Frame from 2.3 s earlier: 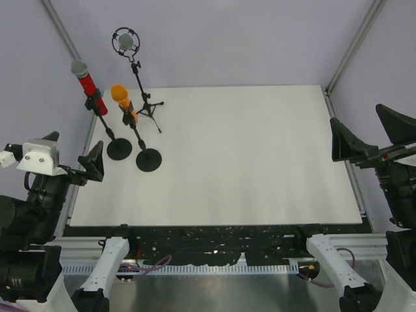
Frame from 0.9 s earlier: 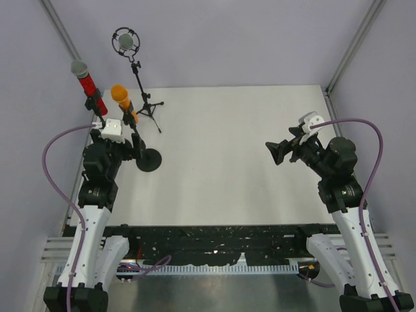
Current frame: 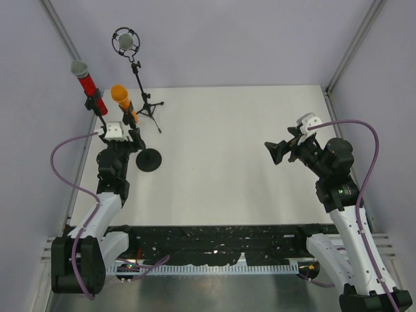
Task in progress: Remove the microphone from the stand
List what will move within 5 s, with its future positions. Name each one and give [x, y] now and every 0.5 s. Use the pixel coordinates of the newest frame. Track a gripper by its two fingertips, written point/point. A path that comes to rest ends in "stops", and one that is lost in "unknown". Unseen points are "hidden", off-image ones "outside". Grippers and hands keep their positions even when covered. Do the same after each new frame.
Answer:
orange microphone: [125, 103] [124, 102] [127, 103] [154, 110] [198, 127] [221, 142] [225, 148] stops
black round-base microphone stand: [141, 140] [140, 139] [142, 140] [161, 147] [195, 162] [214, 175] [216, 179] stops
robot's left gripper: [119, 128]/[137, 127] [128, 126]/[133, 126] [135, 127]/[137, 127] [155, 133]/[157, 134] [197, 147]/[198, 149] [218, 162]/[219, 164] [219, 167]/[220, 169] [213, 157]/[216, 181] [197, 135]/[205, 162] [196, 150]/[198, 178] [198, 141]/[206, 165]
robot's right gripper: [267, 142]/[288, 128] [267, 143]/[288, 129] [267, 143]/[288, 129] [266, 144]/[286, 130] [264, 142]/[281, 122] [261, 151]/[276, 129] [261, 153]/[275, 130] [260, 154]/[274, 131] [248, 151]/[257, 124] [235, 158]/[239, 129] [228, 155]/[231, 127]

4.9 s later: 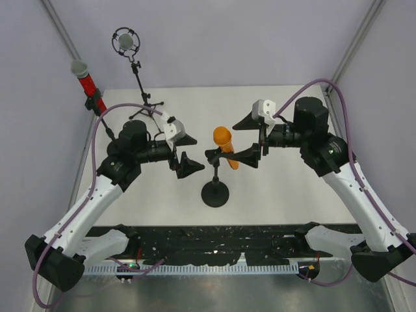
orange microphone: [226, 148] [226, 148] [226, 147] [226, 146] [226, 146] [225, 147] [224, 148] [224, 147] [225, 147] [226, 147] [235, 142]
robot's left gripper: [198, 143]/[205, 166] [210, 148]/[213, 173] [212, 149]/[216, 167] [213, 149]/[216, 162] [213, 150]/[215, 160] [212, 152]/[214, 162] [211, 153]/[213, 163] [210, 144]/[214, 168] [209, 144]/[214, 164] [211, 153]/[212, 157] [210, 151]/[212, 158]
robot's right gripper: [229, 156]/[232, 128] [222, 151]/[226, 125] [220, 150]/[224, 128] [219, 149]/[221, 131] [219, 149]/[220, 136] [218, 148]/[219, 138] [218, 149]/[219, 138] [218, 149]/[219, 138] [218, 148]/[219, 138] [218, 148]/[219, 137] [227, 143]/[229, 132]

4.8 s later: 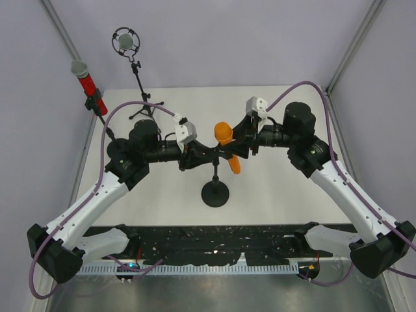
orange microphone: [228, 147] [252, 130] [256, 129] [257, 131] [257, 131] [257, 131] [262, 129] [277, 122] [285, 125] stops
robot's left gripper: [210, 152]/[212, 157] [209, 152]/[211, 159] [208, 152]/[210, 159] [208, 151]/[211, 162] [207, 145]/[213, 167] [201, 140]/[209, 165] [171, 125]/[188, 148] [149, 138]/[168, 157] [143, 150]/[163, 167] [146, 154]/[164, 172] [146, 155]/[164, 172]
robot's right gripper: [221, 147]/[223, 137] [244, 129]/[250, 119] [249, 127]/[255, 117] [249, 128]/[256, 119] [249, 129]/[256, 119] [250, 129]/[257, 119] [254, 126]/[261, 117] [268, 113]/[278, 107] [277, 113]/[286, 108] [277, 115]/[285, 111] [273, 119]/[280, 115]

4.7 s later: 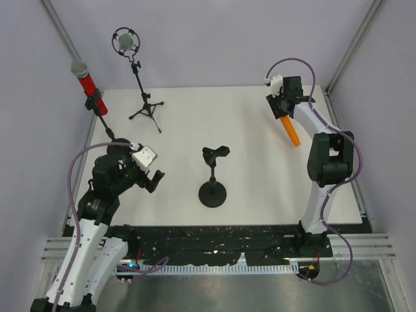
orange microphone: [287, 124] [285, 131] [286, 133] [279, 138] [269, 139] [264, 140] stops
robot's left gripper: [146, 155]/[165, 172] [146, 155]/[164, 173] [146, 156]/[164, 174] [147, 156]/[164, 174] [146, 156]/[164, 174] [145, 156]/[163, 174] [145, 157]/[163, 174] [144, 156]/[162, 174] [146, 157]/[163, 176] [157, 166]/[169, 188] [170, 165]/[176, 190]
robot's right gripper: [275, 114]/[283, 110] [272, 122]/[279, 118] [273, 125]/[280, 121] [265, 131]/[272, 127] [252, 134]/[258, 130] [253, 134]/[259, 130] [252, 135]/[260, 131] [250, 137]/[262, 130] [250, 134]/[264, 124] [249, 130]/[262, 115] [236, 161]/[240, 135]

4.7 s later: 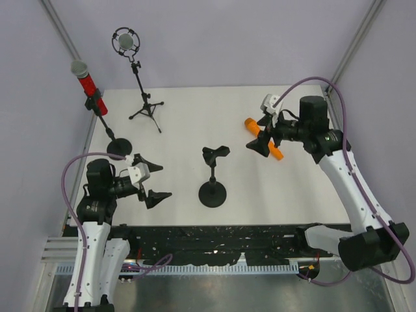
black round-base microphone stand: [213, 177] [213, 177] [213, 177] [213, 177] [213, 177] [214, 173] [216, 164] [220, 163] [224, 162] [226, 159] [230, 160]
robot's left gripper: [163, 168]/[172, 192] [178, 162]/[183, 186] [195, 158]/[197, 181] [201, 155]/[203, 178] [203, 160]/[204, 182] [206, 161]/[205, 184] [222, 164]/[216, 187] [226, 170]/[218, 192] [226, 167]/[219, 189] [225, 166]/[218, 187] [223, 164]/[216, 187]
robot's right gripper: [247, 145]/[256, 124] [227, 171]/[230, 148] [212, 177]/[212, 154] [208, 183]/[208, 163] [207, 174]/[207, 167] [207, 168]/[208, 165] [211, 153]/[212, 150] [219, 151]/[219, 148] [223, 148]/[224, 146] [225, 147]/[225, 144] [229, 143]/[230, 140]

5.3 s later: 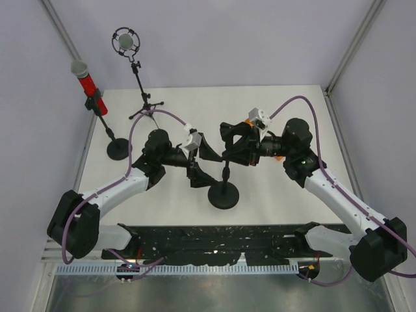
black round-base microphone stand: [228, 166] [222, 165] [228, 159] [235, 151] [232, 158] [227, 166] [224, 163] [239, 148] [237, 153] [236, 156] [235, 157]
robot's left gripper: [223, 161]/[220, 183] [232, 176]/[224, 196] [232, 172]/[224, 193] [224, 165]/[216, 187] [224, 162]/[217, 185] [232, 174]/[224, 195] [231, 172]/[223, 192] [221, 164]/[211, 189] [195, 138]/[194, 163] [183, 140]/[184, 167] [180, 144]/[183, 170]
robot's right gripper: [222, 156]/[222, 153] [216, 154]/[216, 151] [221, 150]/[221, 147] [230, 144]/[230, 141] [228, 147]/[228, 144] [221, 154]/[221, 152] [225, 152]/[225, 149] [235, 138]/[236, 136] [234, 145]/[235, 142] [232, 150]/[233, 147] [231, 150]/[232, 147]

